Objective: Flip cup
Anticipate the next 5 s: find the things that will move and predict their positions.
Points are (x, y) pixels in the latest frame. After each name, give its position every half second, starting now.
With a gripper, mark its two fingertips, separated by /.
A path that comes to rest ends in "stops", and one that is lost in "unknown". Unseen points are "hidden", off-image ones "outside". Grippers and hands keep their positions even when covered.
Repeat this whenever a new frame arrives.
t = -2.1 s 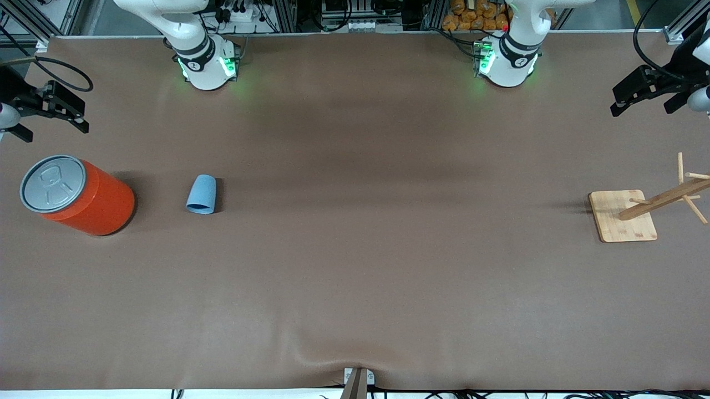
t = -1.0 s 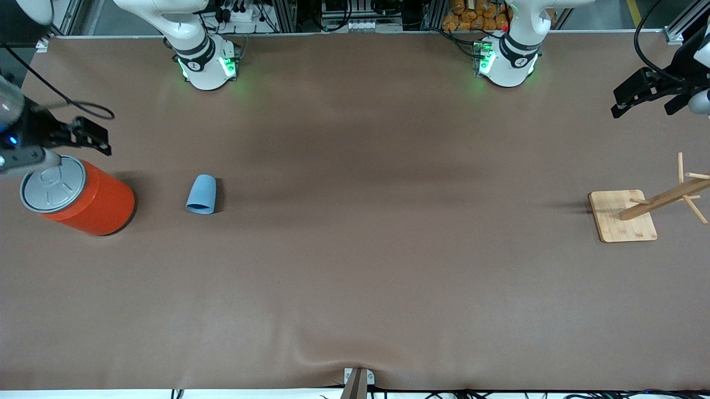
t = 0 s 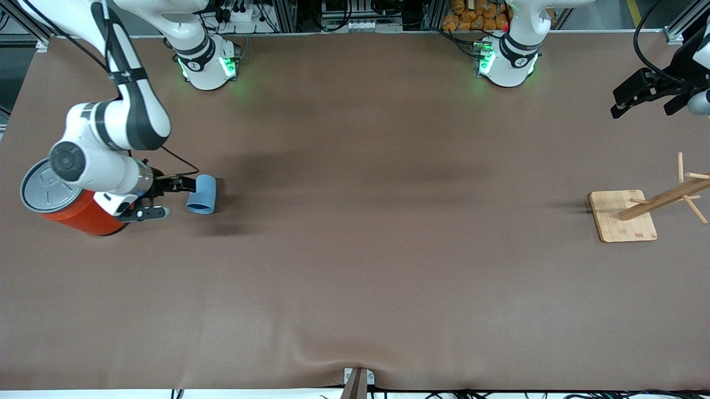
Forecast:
blue cup: (202, 194) (202, 194) (202, 194) hidden hidden hidden hidden hidden (390, 192) stops
robot's left gripper: (615, 115)/(664, 111) (615, 115)/(663, 112) (615, 115)/(663, 112) (614, 115)/(663, 112) (614, 116)/(662, 112) (612, 117)/(661, 114) (612, 117)/(660, 114) (605, 122)/(652, 119) (589, 130)/(634, 128) (562, 137)/(603, 137) (518, 144)/(556, 148)
robot's right gripper: (163, 192)/(192, 189) (179, 190)/(207, 187) (185, 197)/(213, 194) (191, 201)/(213, 198) (215, 219)/(240, 210) (336, 222)/(355, 202) (385, 215)/(391, 194) (392, 207)/(395, 187) (392, 206)/(395, 186) (390, 210)/(394, 187) (393, 201)/(397, 177)

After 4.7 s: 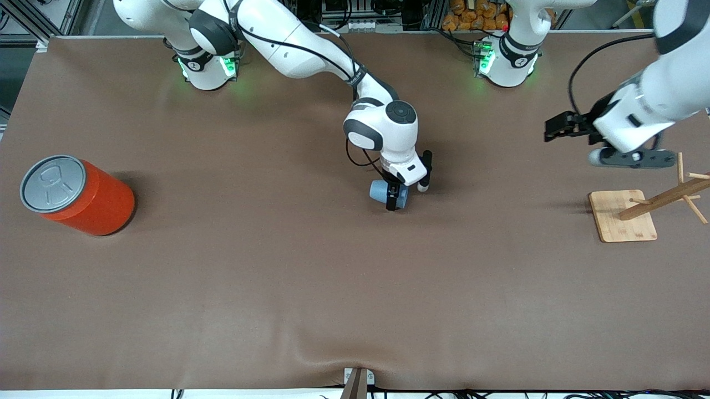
robot's left gripper: (547, 138)/(588, 140) (510, 147)/(546, 151) (480, 169)/(513, 173) (453, 172)/(480, 173) (439, 172)/(459, 174) (429, 171)/(442, 175) (423, 177)/(430, 182) (414, 175)/(421, 179) (404, 174)/(410, 178) (397, 175)/(402, 177) (396, 177)/(399, 177)
robot's right gripper: (391, 210)/(395, 187) (392, 191)/(398, 168) (372, 196)/(386, 169) (240, 251)/(275, 228) (81, 211)/(125, 201) (46, 165)/(91, 168) (28, 139)/(74, 144) (24, 140)/(70, 144) (23, 139)/(70, 144) (17, 138)/(67, 141) (21, 134)/(71, 137)

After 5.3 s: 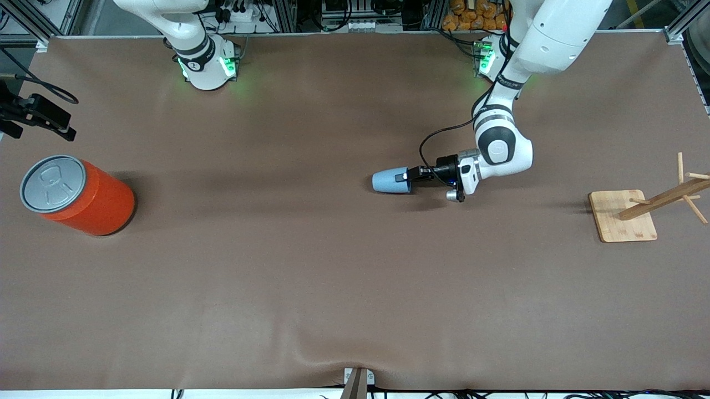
blue cup: (392, 181) (399, 195) (432, 209) (490, 205) (550, 193) (587, 184) (568, 202) (540, 210) (530, 216) stops
robot's left gripper: (396, 179)/(396, 180) (402, 196)/(403, 196) (433, 214)/(434, 213) (487, 213)/(488, 213) (549, 195)/(550, 194) (585, 181)/(587, 181) (557, 202)/(558, 201) (532, 207)/(534, 207) (523, 216)/(524, 216) (521, 225)/(536, 223) (557, 212)/(594, 207)

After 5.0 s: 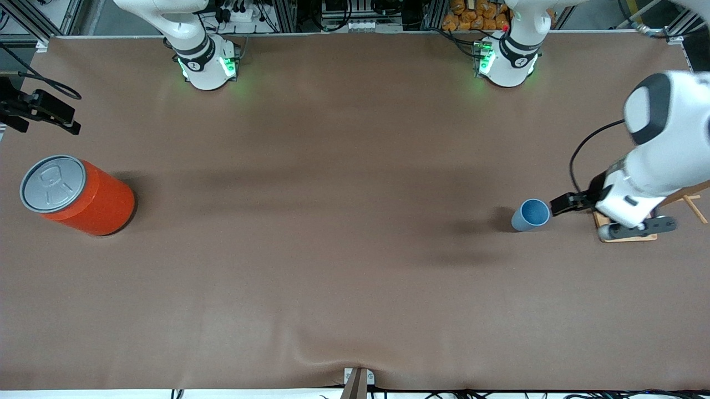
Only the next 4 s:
robot's left gripper: (553, 214)/(589, 208) (591, 188)/(633, 182) (590, 160)/(635, 154) (590, 160)/(635, 154) (592, 164)/(637, 159) (596, 168)/(642, 162) (593, 162)/(639, 156) (596, 153)/(644, 151) (615, 143)/(665, 145)

